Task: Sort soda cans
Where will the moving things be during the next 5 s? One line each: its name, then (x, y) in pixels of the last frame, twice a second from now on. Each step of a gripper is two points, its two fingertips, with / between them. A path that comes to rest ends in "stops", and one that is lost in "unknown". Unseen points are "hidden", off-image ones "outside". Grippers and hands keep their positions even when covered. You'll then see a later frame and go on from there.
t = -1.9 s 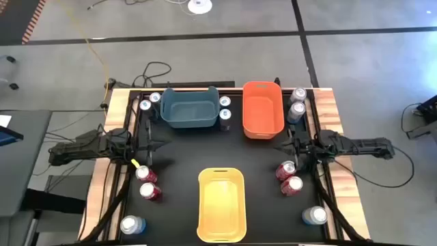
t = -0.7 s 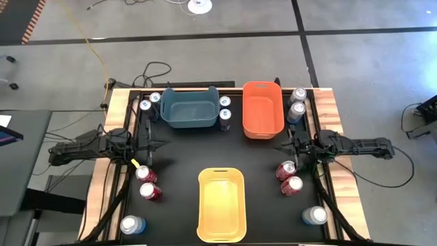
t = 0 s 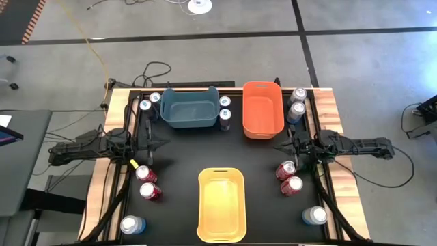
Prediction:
left gripper: (171, 141)/(171, 142) (170, 138)/(170, 139) (167, 134)/(169, 135) (167, 132)/(169, 136) stops
right gripper: (273, 147)/(273, 148) (291, 131)/(290, 137) (298, 93)/(293, 102) (296, 97)/(291, 108) (294, 101)/(289, 113) (292, 105)/(287, 119) (292, 104)/(287, 118) (292, 104)/(287, 118) (294, 104)/(287, 116) (297, 105)/(287, 116) (300, 105)/(289, 116)

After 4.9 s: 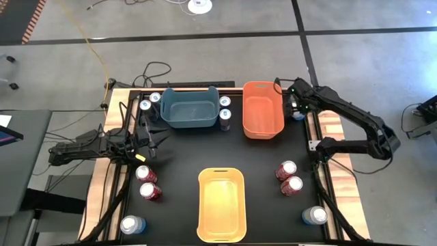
blue and silver can: (296, 111) (298, 110) (295, 113) (293, 117) (291, 120) stops
right gripper: (299, 105)/(289, 116) (302, 105)/(292, 114) (299, 111)/(290, 121) (296, 117)/(288, 128) (294, 123)/(287, 135) (289, 122)/(283, 133) (287, 118)/(281, 129) (294, 103)/(287, 113) (296, 96)/(288, 105) (297, 91)/(287, 98) (299, 84)/(286, 88)

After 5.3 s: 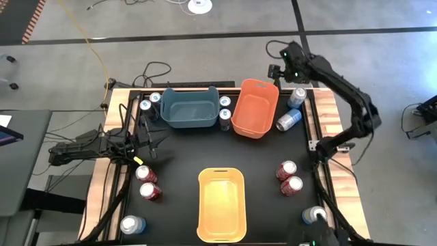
right gripper: (300, 80)/(285, 81) (305, 81)/(290, 80) (301, 85)/(285, 85) (304, 89)/(287, 89) (305, 91)/(288, 90) (303, 91)/(286, 89) (300, 96)/(284, 93) (298, 94)/(282, 93) (302, 93)/(285, 91) stops

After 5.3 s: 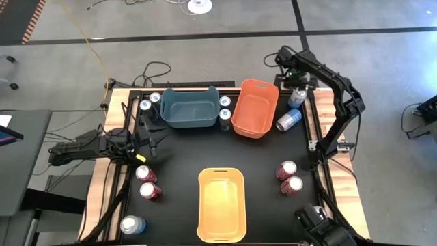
blue and silver can: (289, 120) (289, 120) (289, 120) (289, 120) (295, 128) stops
blue and silver can: (298, 98) (297, 98) (296, 98) (294, 99) (283, 107) (283, 107) hidden hidden hidden (283, 107) (283, 107)
right gripper: (304, 92)/(287, 90) (304, 92)/(287, 91) (302, 95)/(285, 95) (299, 98)/(283, 99) (301, 98)/(285, 98) (290, 108)/(280, 120) (279, 113)/(269, 124) (274, 118)/(264, 129) (274, 123)/(263, 134) (273, 128)/(262, 139) (283, 130)/(272, 141)

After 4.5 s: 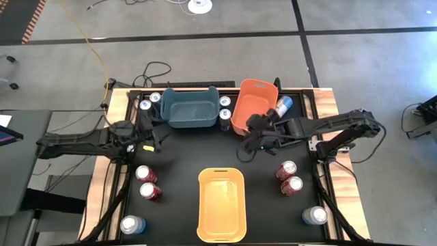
blue and silver can: (295, 128) (295, 128) (295, 128) (295, 128) (296, 128) (296, 128) (297, 127) (297, 126) (294, 125) (291, 124) (277, 123)
left gripper: (166, 121)/(170, 133) (172, 125)/(177, 137) (177, 128)/(182, 140) (178, 128)/(182, 141) (179, 130)/(182, 142) (180, 131)/(182, 144) (181, 133)/(182, 145) (180, 134)/(181, 146) (180, 134)/(181, 146) (180, 134)/(181, 146) (183, 131)/(184, 145)
right gripper: (273, 128)/(262, 139) (283, 130)/(272, 141) (293, 130)/(282, 140) (301, 123)/(291, 133) (303, 123)/(292, 130) (304, 124)/(291, 129) (305, 125)/(290, 127) (305, 126)/(289, 126) (302, 126)/(287, 126) (298, 125)/(283, 126) (284, 124)/(271, 130)

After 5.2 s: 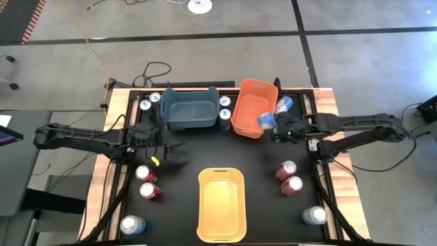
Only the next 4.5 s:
blue and silver can: (269, 123) (251, 129) (234, 136) (216, 142) (216, 145) (216, 147) (214, 148) (214, 146) (213, 145) (214, 140)
left gripper: (185, 128)/(186, 143) (194, 129)/(193, 146) (202, 129)/(201, 148) (211, 129)/(208, 150) (213, 132)/(209, 153) (214, 135)/(209, 156) (220, 136)/(214, 156) (219, 135)/(213, 154) (218, 135)/(213, 153) (214, 130)/(211, 147)
right gripper: (276, 124)/(264, 132) (258, 129)/(248, 138) (241, 134)/(231, 145) (223, 139)/(215, 152) (224, 142)/(216, 154) (225, 144)/(217, 156) (223, 146)/(216, 156) (223, 144)/(217, 155) (223, 141)/(217, 156) (230, 130)/(224, 148)

